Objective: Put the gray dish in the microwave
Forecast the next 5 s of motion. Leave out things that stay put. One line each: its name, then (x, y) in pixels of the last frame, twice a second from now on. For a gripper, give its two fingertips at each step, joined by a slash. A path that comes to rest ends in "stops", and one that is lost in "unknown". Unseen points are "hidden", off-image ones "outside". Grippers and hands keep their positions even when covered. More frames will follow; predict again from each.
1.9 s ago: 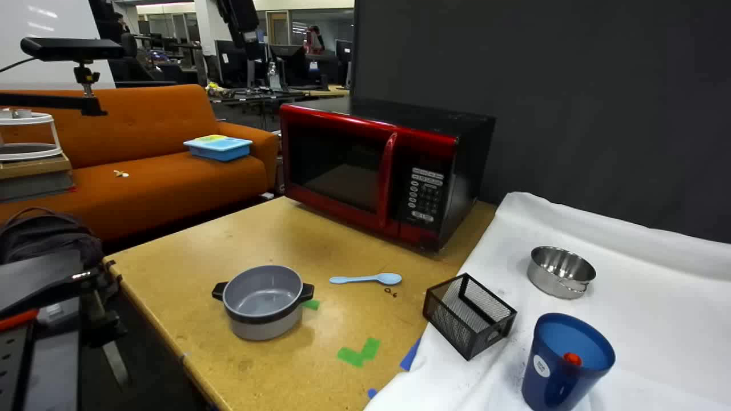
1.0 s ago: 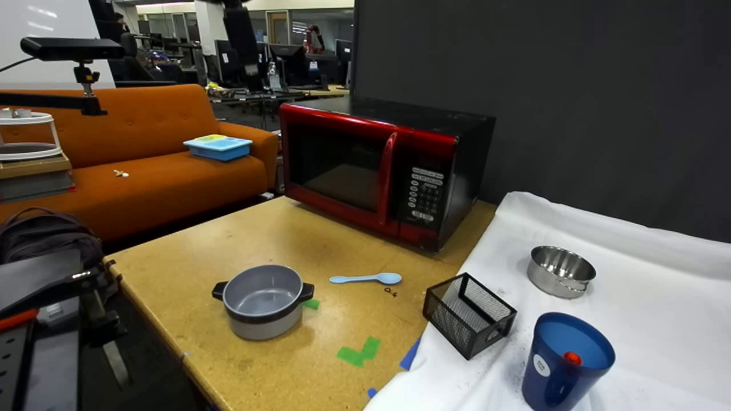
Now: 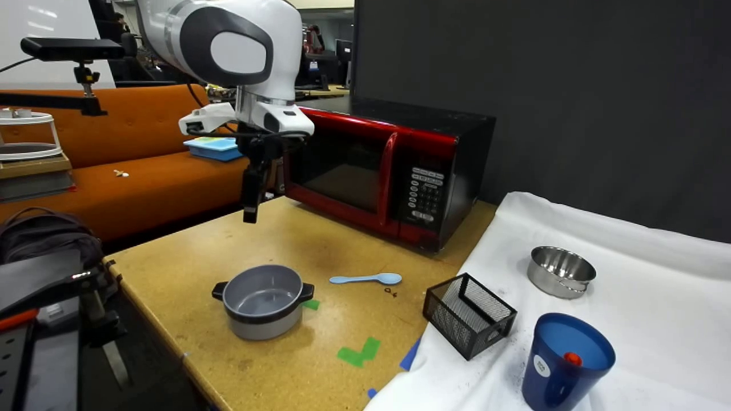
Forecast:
gray pot with black handles: (263, 301) (263, 301) (263, 301) (263, 301) (265, 304) (281, 327) (298, 356) (309, 366) stops
gripper: (252, 221)/(260, 200) (258, 251)/(264, 223) (262, 271)/(263, 242) (260, 286)/(260, 263) (269, 282)/(269, 273) (291, 300)/(291, 298) (312, 321)/(313, 319) (321, 321)/(323, 315) (320, 300)/(332, 274) (294, 230)/(314, 200) (278, 206)/(317, 183)

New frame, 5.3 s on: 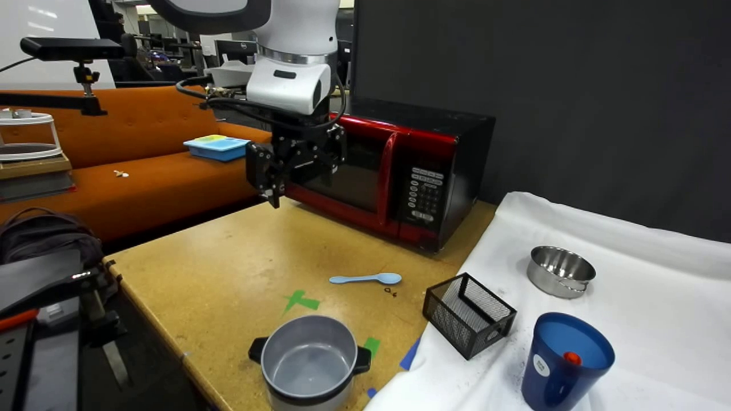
red microwave door: (339, 169) (339, 169) (339, 169) (339, 169) (339, 169) (339, 169) (339, 169) (339, 169) (339, 170) (334, 181) (320, 190)
gripper: (277, 204)/(324, 186) (277, 172)/(322, 158) (286, 170)/(332, 165) (318, 171)/(359, 174) (350, 154)/(387, 164) (369, 160)/(402, 172) (376, 182)/(397, 189) (378, 183)/(389, 187) (378, 184)/(388, 187) (352, 197)/(363, 202) (324, 211)/(351, 227)

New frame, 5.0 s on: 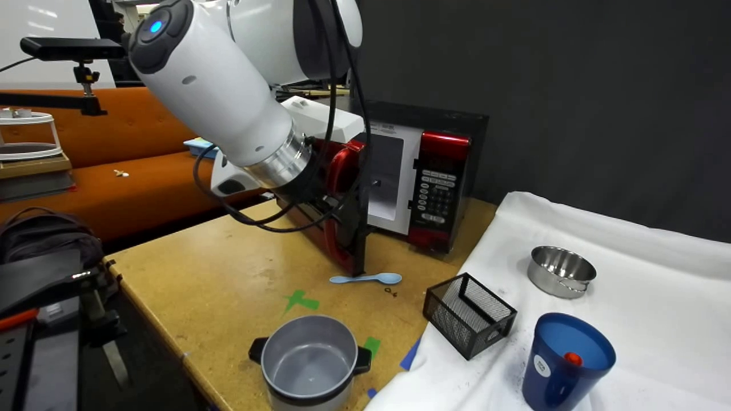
red microwave door: (320, 190) (319, 190) (319, 190) (319, 190) (319, 190) (315, 191) (309, 194) (303, 197) (296, 199) (280, 201) (249, 204)
gripper: (324, 211)/(351, 227) (300, 218)/(339, 234) (290, 247)/(337, 261) (352, 222)/(405, 235) (394, 171)/(446, 177) (368, 132)/(411, 131) (348, 147)/(388, 142) (339, 151)/(379, 148) (325, 151)/(365, 153) (309, 152)/(349, 156) (276, 151)/(317, 157)

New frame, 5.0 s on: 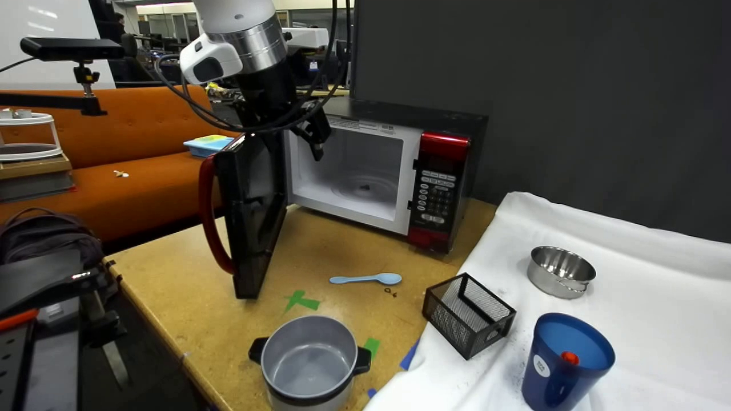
red microwave door: (249, 204) (228, 204) (204, 198) (197, 196) (198, 196) (199, 197) (197, 197) stops
gripper: (276, 151)/(317, 157) (255, 150)/(299, 158) (205, 174)/(254, 186) (281, 154)/(327, 159) (284, 177)/(332, 180) (259, 209)/(307, 214) (327, 176)/(375, 177) (293, 253)/(342, 260) (271, 259)/(319, 268) (270, 259)/(319, 267) (265, 277)/(314, 288)

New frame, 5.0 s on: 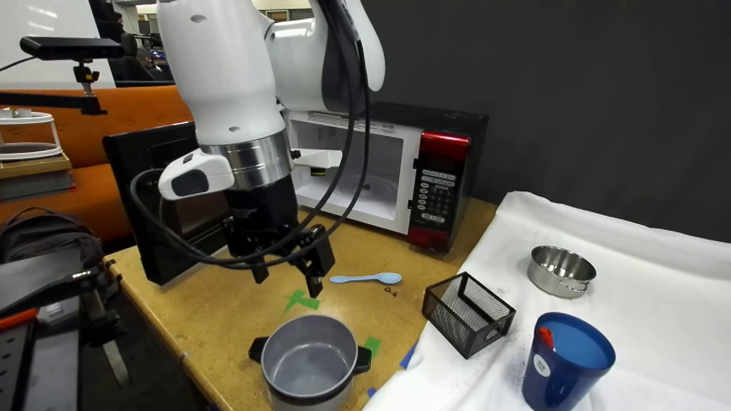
gray pot with black handles: (308, 364) (308, 364) (308, 364) (308, 364) (308, 364) (309, 362) (310, 347) (313, 308) (316, 269) (317, 242) (315, 239)
gripper: (265, 277)/(314, 288) (250, 308)/(300, 332) (244, 294)/(291, 316) (260, 302)/(304, 323) (254, 333)/(290, 357) (263, 346)/(276, 356) (287, 333)/(290, 334) (294, 305)/(297, 305) (299, 272)/(303, 272) (285, 255)/(287, 254) (286, 255)/(288, 254)

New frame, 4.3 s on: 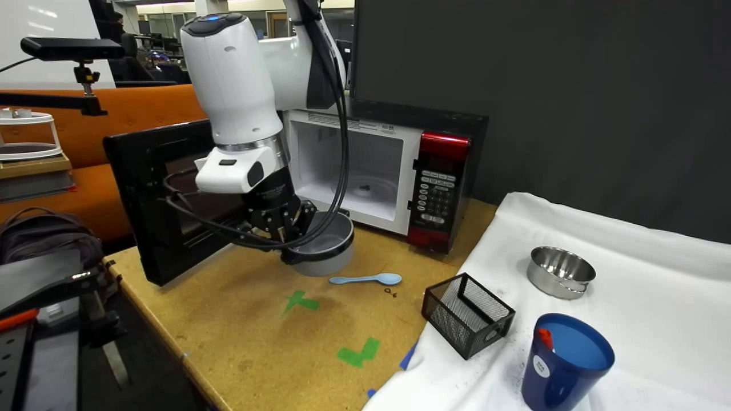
gray pot with black handles: (318, 243) (316, 240) (314, 237) (320, 223) (322, 190) (326, 171) (336, 169) (335, 176) (336, 177) (337, 182) (341, 188)
gripper: (288, 260)/(291, 258) (286, 256)/(288, 254) (285, 256)/(288, 254) (295, 245)/(297, 243) (303, 213)/(305, 211) (314, 191)/(315, 189) (325, 185)/(326, 184) (324, 196)/(325, 194) (324, 196)/(325, 194) (323, 198)/(326, 194) (330, 187)/(342, 169)

